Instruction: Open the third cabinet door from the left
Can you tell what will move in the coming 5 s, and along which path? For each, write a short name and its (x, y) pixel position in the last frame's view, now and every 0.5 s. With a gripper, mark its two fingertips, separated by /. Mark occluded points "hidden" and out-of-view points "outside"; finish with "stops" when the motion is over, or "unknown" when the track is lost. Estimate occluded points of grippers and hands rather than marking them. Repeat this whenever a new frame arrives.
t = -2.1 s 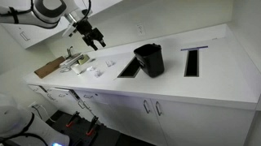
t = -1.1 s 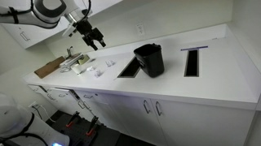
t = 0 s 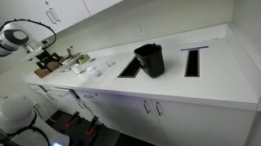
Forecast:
gripper: (61, 66)/(52, 72) (52, 71)/(42, 77) (43, 82)/(32, 89) (42, 95)/(32, 103) (42, 96)/(33, 104) (43, 108)/(38, 116) (51, 111)/(49, 117) (52, 110)/(52, 114) (56, 114)/(60, 115) (65, 114)/(68, 113) (66, 112)/(69, 111)

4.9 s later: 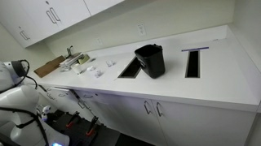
white cabinet door with metal handle: (80, 111) (80, 111) (80, 111) (80, 111) (80, 111) (80, 111) (80, 111) (80, 111) (80, 111) (77, 112) (73, 113)
gripper: (65, 114)/(68, 113) (70, 108)/(72, 108) (71, 108)/(74, 108) (73, 106)/(76, 107) (74, 105)/(78, 106) (75, 104)/(79, 105) (77, 103)/(81, 104) (79, 103)/(81, 104) (80, 104)/(80, 104) (76, 108)/(76, 108) (70, 112)/(70, 113)

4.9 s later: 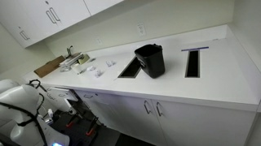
white cabinet door with metal handle: (74, 113) (70, 114) (67, 115) (65, 115) (63, 115) (63, 115) (62, 114) stops
gripper: (72, 111)/(72, 111) (65, 116)/(65, 116) (58, 120)/(58, 120) (51, 121)/(52, 122) (46, 121)/(48, 124) (46, 121)/(47, 124) (40, 119)/(40, 125) (34, 111)/(33, 118) (31, 106)/(29, 114) (16, 114)/(13, 121) (22, 109)/(17, 115)

